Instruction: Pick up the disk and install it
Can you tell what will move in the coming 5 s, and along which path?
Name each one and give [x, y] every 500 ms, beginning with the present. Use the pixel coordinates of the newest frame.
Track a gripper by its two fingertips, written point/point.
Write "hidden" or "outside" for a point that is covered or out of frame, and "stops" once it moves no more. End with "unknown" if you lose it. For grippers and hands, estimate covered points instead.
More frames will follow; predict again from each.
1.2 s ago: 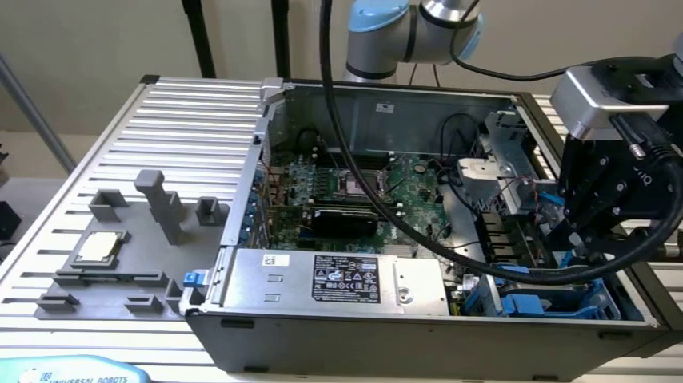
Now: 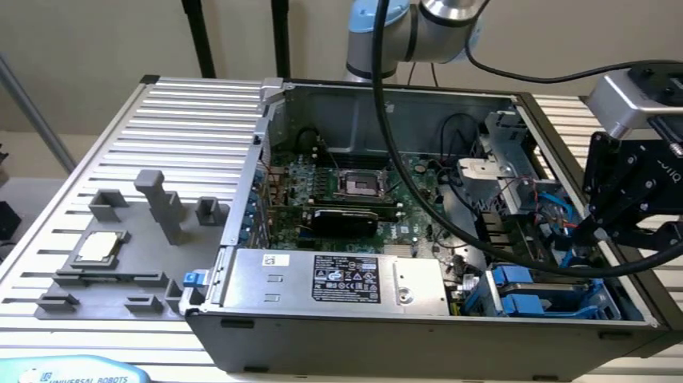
gripper: [583, 241]/[583, 242] [573, 237]/[573, 238] [564, 233]/[564, 233] [559, 226]/[565, 238] [554, 226]/[563, 242] [554, 233]/[564, 251] [560, 242]/[569, 260] [568, 249]/[578, 267] [578, 252]/[588, 271] [586, 255]/[597, 274] [586, 257]/[597, 275]

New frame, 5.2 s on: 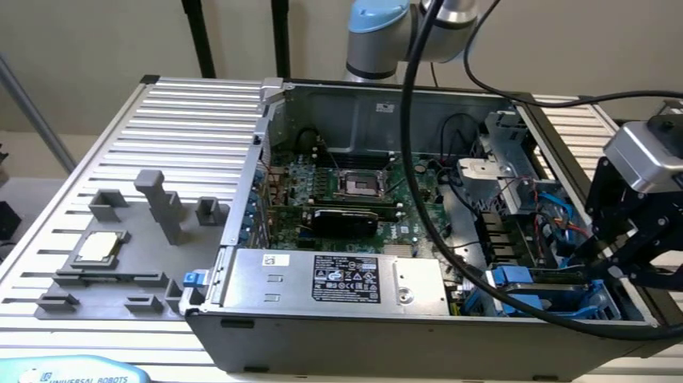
gripper: [584, 257]/[596, 275] [582, 258]/[593, 277] [583, 259]/[594, 275] [586, 262]/[592, 272] [587, 263]/[590, 269] [586, 263]/[590, 269] [585, 263]/[589, 268] [579, 259]/[582, 265] [567, 257]/[570, 262] stops

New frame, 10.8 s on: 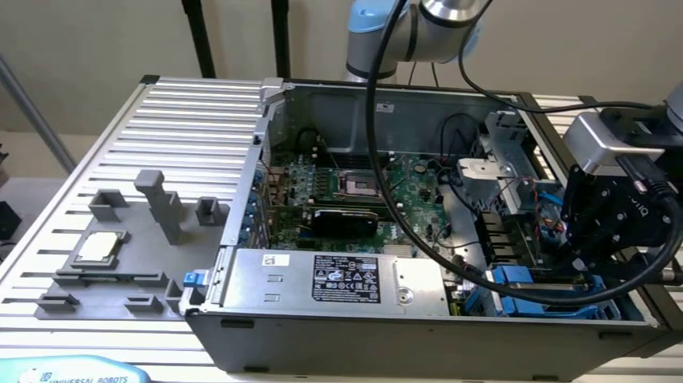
gripper: [560, 266]/[562, 271] [559, 267]/[562, 272] [558, 268]/[560, 273] [558, 268]/[560, 273] [558, 263]/[563, 275] [564, 257]/[570, 269] [572, 248]/[579, 260] [577, 241]/[583, 253] [576, 238]/[582, 250] [570, 234]/[576, 245] [564, 233]/[570, 245]

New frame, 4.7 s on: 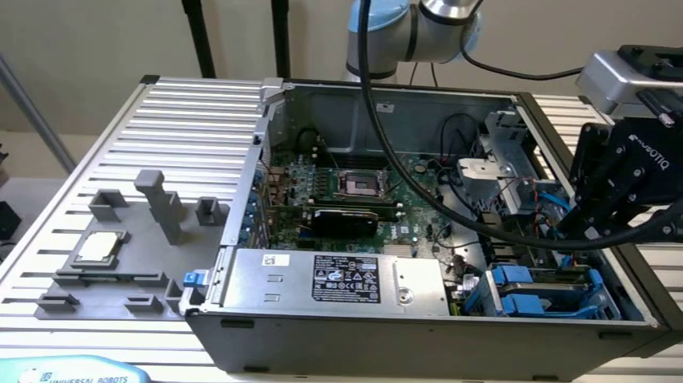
gripper: [567, 232]/[573, 244] [562, 235]/[568, 246] [559, 236]/[565, 248] [558, 236]/[564, 248] [557, 237]/[563, 248] [556, 238]/[562, 249] [558, 241]/[560, 246] [558, 241]/[560, 246] [549, 241]/[552, 246] [543, 242]/[546, 247] [543, 248]/[546, 253]

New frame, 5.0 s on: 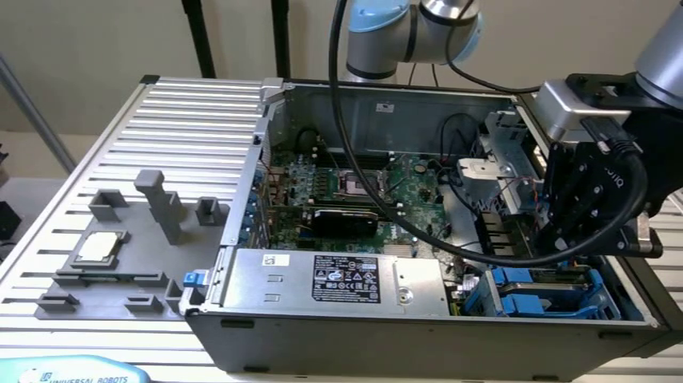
gripper: [543, 248]/[546, 253] [544, 255]/[546, 260] [544, 260]/[547, 266] stops

